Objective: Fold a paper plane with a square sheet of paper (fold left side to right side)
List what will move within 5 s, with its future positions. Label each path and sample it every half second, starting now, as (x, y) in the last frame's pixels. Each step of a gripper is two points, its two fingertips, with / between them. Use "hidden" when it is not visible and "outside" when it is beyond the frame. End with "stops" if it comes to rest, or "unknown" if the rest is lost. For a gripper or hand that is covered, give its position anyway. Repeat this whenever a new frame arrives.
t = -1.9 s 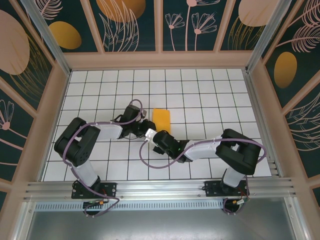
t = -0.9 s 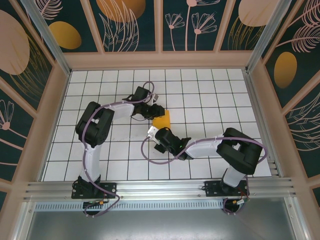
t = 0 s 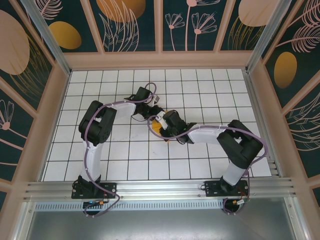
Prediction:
robot's left gripper: (161, 118)/(164, 117) (161, 118)/(164, 117) (161, 118)/(164, 117) (161, 118)/(164, 117) (161, 118)/(164, 117) (161, 118)/(164, 117) (161, 118)/(164, 117) (160, 117)/(165, 116) (153, 111)/(157, 110) (160, 123)/(164, 122) (157, 128)/(161, 127)

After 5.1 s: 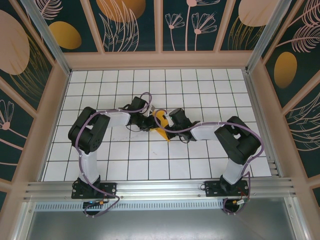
robot's left gripper: (157, 128)/(161, 127) (157, 128)/(161, 127) (157, 128)/(160, 127) (157, 128)/(160, 127) (157, 128)/(160, 127) (157, 128)/(160, 127) (157, 128)/(160, 127) (157, 128)/(160, 127) (155, 123)/(159, 122) (162, 133)/(166, 132) (162, 134)/(166, 133)
robot's right gripper: (167, 129)/(167, 129) (166, 124)/(169, 123) (161, 137)/(163, 137) (163, 140)/(164, 140) (166, 143)/(166, 142) stops

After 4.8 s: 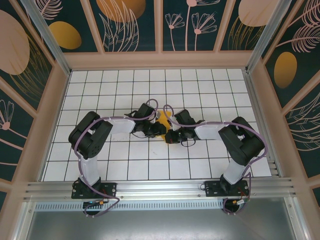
robot's left gripper: (163, 134)/(166, 133) (160, 132)/(164, 131) (152, 122)/(156, 120) (143, 114)/(149, 111) (144, 125)/(149, 122) (149, 127)/(155, 124) (154, 126)/(159, 123) (158, 124)/(160, 123) stops
robot's right gripper: (166, 141)/(167, 141) (167, 141)/(167, 141) (167, 141)/(167, 141) (169, 139)/(170, 139) (168, 130)/(174, 129) (168, 129)/(170, 128) (169, 129)/(170, 129) (171, 125)/(177, 124) (162, 137)/(169, 134) stops

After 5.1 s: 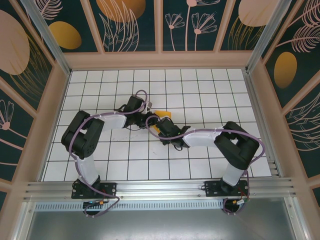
robot's left gripper: (157, 124)/(160, 122) (150, 118)/(156, 115) (151, 122)/(156, 120) (159, 124)/(163, 122) (161, 126)/(165, 124) stops
robot's right gripper: (164, 135)/(167, 134) (165, 135)/(166, 135) (168, 135)/(169, 134) (168, 135)/(169, 135) (167, 134)/(170, 134) (168, 128)/(173, 128) (166, 122)/(169, 122) (167, 123)/(171, 123) (168, 124)/(171, 124) (170, 125)/(170, 125) (172, 125)/(173, 126)

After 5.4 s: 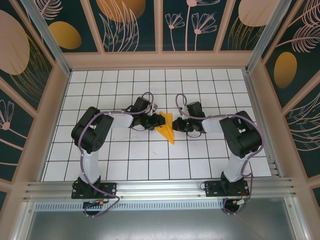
robot's left gripper: (162, 126)/(166, 124) (161, 126)/(166, 123) (163, 119)/(167, 117) (165, 122)/(169, 120) stops
robot's right gripper: (172, 126)/(172, 126) (172, 127)/(172, 127) (172, 127)/(172, 127) (172, 127)/(172, 127) (171, 126)/(172, 126) (168, 125)/(171, 125) (165, 136)/(168, 136) (167, 137)/(170, 137) (169, 139)/(171, 139) (172, 142)/(173, 142) (172, 136)/(174, 136)

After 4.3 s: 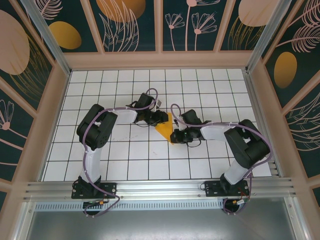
robot's left gripper: (164, 123)/(168, 121) (164, 123)/(168, 121) (164, 123)/(168, 121) (164, 122)/(169, 120) (162, 118)/(167, 115) (151, 104)/(157, 102) (163, 127)/(168, 125) (168, 130)/(173, 129) (168, 130)/(173, 128) (162, 115)/(166, 113) (156, 106)/(161, 104)

